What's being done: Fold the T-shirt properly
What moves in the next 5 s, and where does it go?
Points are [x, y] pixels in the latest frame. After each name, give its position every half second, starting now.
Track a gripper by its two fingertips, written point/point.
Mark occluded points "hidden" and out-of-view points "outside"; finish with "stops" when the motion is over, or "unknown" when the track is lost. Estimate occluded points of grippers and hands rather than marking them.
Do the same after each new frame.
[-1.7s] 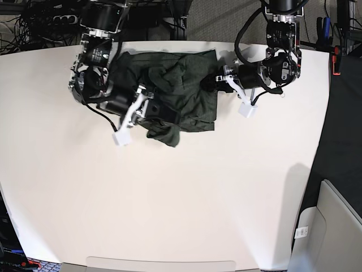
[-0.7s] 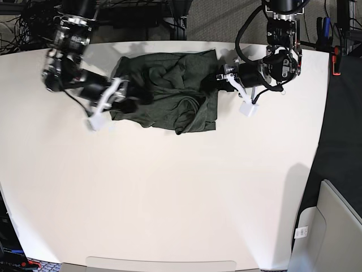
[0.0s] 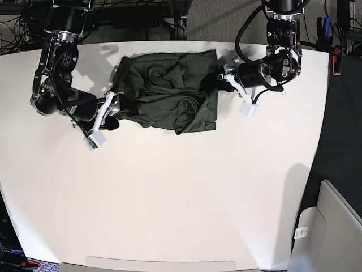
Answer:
dark green T-shirt: [167, 91] [167, 91] [169, 91] [172, 91] [172, 91] [172, 91] [173, 92] [173, 92] [174, 92] [183, 92] [187, 93]
robot's right gripper: [136, 107]/[120, 119] [134, 99]/[119, 113] [152, 99]/[148, 104] [174, 97]/[171, 101] [195, 86]/[192, 91] [124, 97]/[110, 109] [129, 93]/[107, 113] [134, 95]/[111, 111] [142, 93]/[138, 97] [165, 98]/[162, 101] [193, 77]/[191, 80]

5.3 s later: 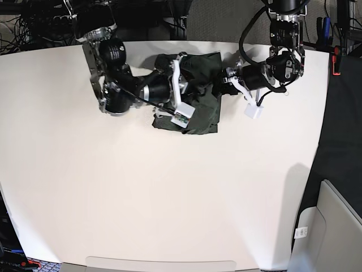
dark green T-shirt: [189, 94] [196, 92] [202, 91] stops
robot's left gripper: [214, 89]/[209, 89] [234, 93]/[229, 94] [234, 92]/[227, 93] [267, 99]/[260, 102] [237, 101]/[230, 100] [210, 102]/[204, 100] [191, 102]/[185, 99] [213, 90]/[206, 88] [237, 76]/[230, 73] [201, 103]/[194, 98] [175, 96]/[167, 90]
robot's right gripper: [205, 78]/[203, 81] [219, 74]/[217, 78] [223, 74]/[217, 93] [207, 97]/[197, 114] [175, 108]/[166, 120] [164, 108]/[162, 111] [168, 105]/[166, 108] [168, 106]/[166, 109] [168, 106]/[166, 109] [167, 108]/[165, 110] [164, 109]/[161, 112]

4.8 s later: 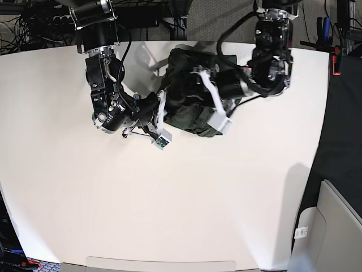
dark green T-shirt: [201, 92] [201, 92] [202, 94] [210, 93] [218, 92] [218, 91] [219, 91] [221, 91] [219, 94] [217, 96] [217, 97]
robot's left gripper: [178, 96]/[170, 91] [194, 87]/[186, 80] [214, 75]/[206, 69] [237, 75]/[230, 70] [246, 101]/[238, 96] [234, 96]/[227, 92] [236, 89]/[229, 86] [249, 91]/[241, 87] [268, 92]/[261, 88] [289, 98]/[281, 95] [253, 97]/[245, 95]
robot's right gripper: [167, 109]/[165, 111] [166, 109]/[164, 111] [167, 110]/[165, 112] [167, 106]/[164, 109] [189, 118]/[187, 121] [210, 127]/[208, 130] [228, 106]/[226, 109] [230, 93]/[229, 96] [209, 112]/[207, 114] [201, 118]/[198, 120] [201, 117]/[199, 119]

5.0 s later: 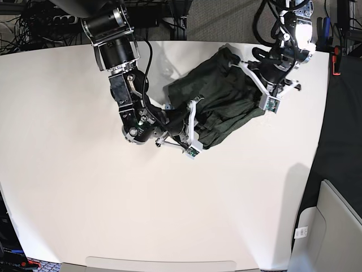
dark green T-shirt: [217, 97] [217, 97] [220, 95] [222, 94] [222, 94] [215, 109] [202, 115] [203, 114] [186, 130] [169, 145] [165, 145]
robot's left gripper: [253, 97]/[245, 95] [243, 85]/[235, 84] [266, 71]/[259, 69] [285, 80]/[278, 78] [253, 67]/[245, 65] [246, 91]/[239, 89] [239, 102]/[232, 99] [276, 103]/[269, 102] [293, 106]/[285, 106] [303, 107]/[295, 107] [302, 104]/[295, 104]
robot's right gripper: [201, 117]/[199, 119] [201, 117]/[199, 119] [200, 118]/[197, 121] [196, 133]/[193, 135] [176, 120]/[174, 122] [176, 97]/[173, 99] [169, 88]/[166, 91] [206, 79]/[205, 83] [211, 87]/[210, 90] [165, 114]/[163, 117] [169, 122]/[166, 125]

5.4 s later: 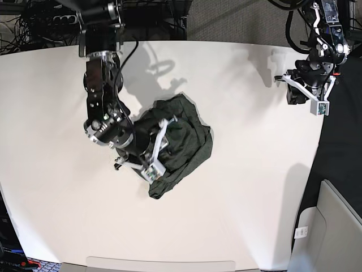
dark green T-shirt: [165, 145] [165, 145] [165, 145] [168, 145] [170, 146] [171, 146] [171, 146] [179, 153] [173, 160] stops
robot's left gripper: [297, 100]/[289, 100] [296, 100]/[289, 100] [296, 100]/[289, 100] [296, 98]/[289, 98] [296, 98]/[289, 98] [296, 95]/[288, 95] [293, 95]/[285, 95] [294, 97]/[286, 97] [294, 97]/[286, 97] [309, 87]/[302, 87] [311, 61]/[307, 62]
robot's right gripper: [172, 151]/[163, 158] [174, 167]/[159, 173] [178, 170]/[163, 173] [188, 169]/[184, 170] [216, 154]/[211, 159] [190, 139]/[181, 149] [189, 125]/[186, 129] [208, 143]/[205, 146] [201, 159]/[198, 161] [201, 131]/[197, 134] [170, 78]/[166, 81]

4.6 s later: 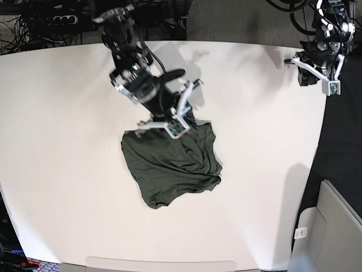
robot's left gripper: [309, 80]/[301, 81] [315, 55]/[311, 56] [323, 28]/[322, 29] [313, 12]/[312, 13] [299, 16]/[297, 17] [280, 2]/[278, 2] outside outside outside outside unknown
robot's right gripper: [192, 124]/[187, 127] [167, 71]/[163, 74] [160, 41]/[159, 41] [146, 9]/[145, 9] [96, 17]/[96, 18] outside outside outside [137, 2]/[137, 2] [140, 10]/[139, 9] unknown

